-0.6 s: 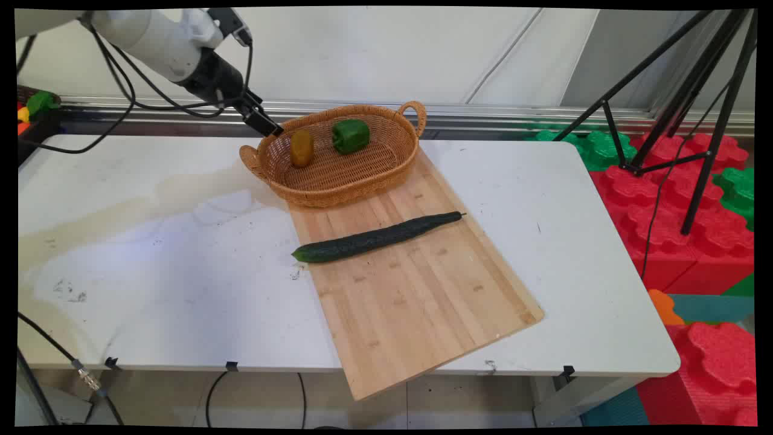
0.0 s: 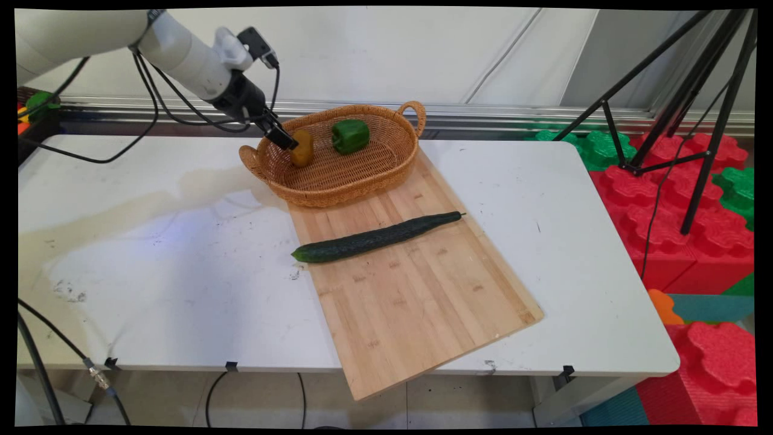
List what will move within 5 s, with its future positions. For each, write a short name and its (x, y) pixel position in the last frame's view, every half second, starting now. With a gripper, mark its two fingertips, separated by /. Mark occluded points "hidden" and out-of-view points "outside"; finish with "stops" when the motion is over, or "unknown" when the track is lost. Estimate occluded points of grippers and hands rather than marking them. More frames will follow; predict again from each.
brownish-yellow kiwi fruit: (302, 149) (302, 149) (302, 149) (308, 145) (314, 140) (312, 137) (309, 131) (305, 126) (310, 133) (325, 167) (338, 203)
robot gripper: (291, 149)/(296, 143) (299, 156)/(299, 144) (307, 163)/(303, 146) (312, 162)/(306, 141) (312, 157)/(307, 140) (310, 154)/(303, 136) (305, 148)/(299, 130) (300, 142)/(294, 123) (303, 153)/(298, 130) (316, 187)/(311, 162) (327, 222)/(324, 196)

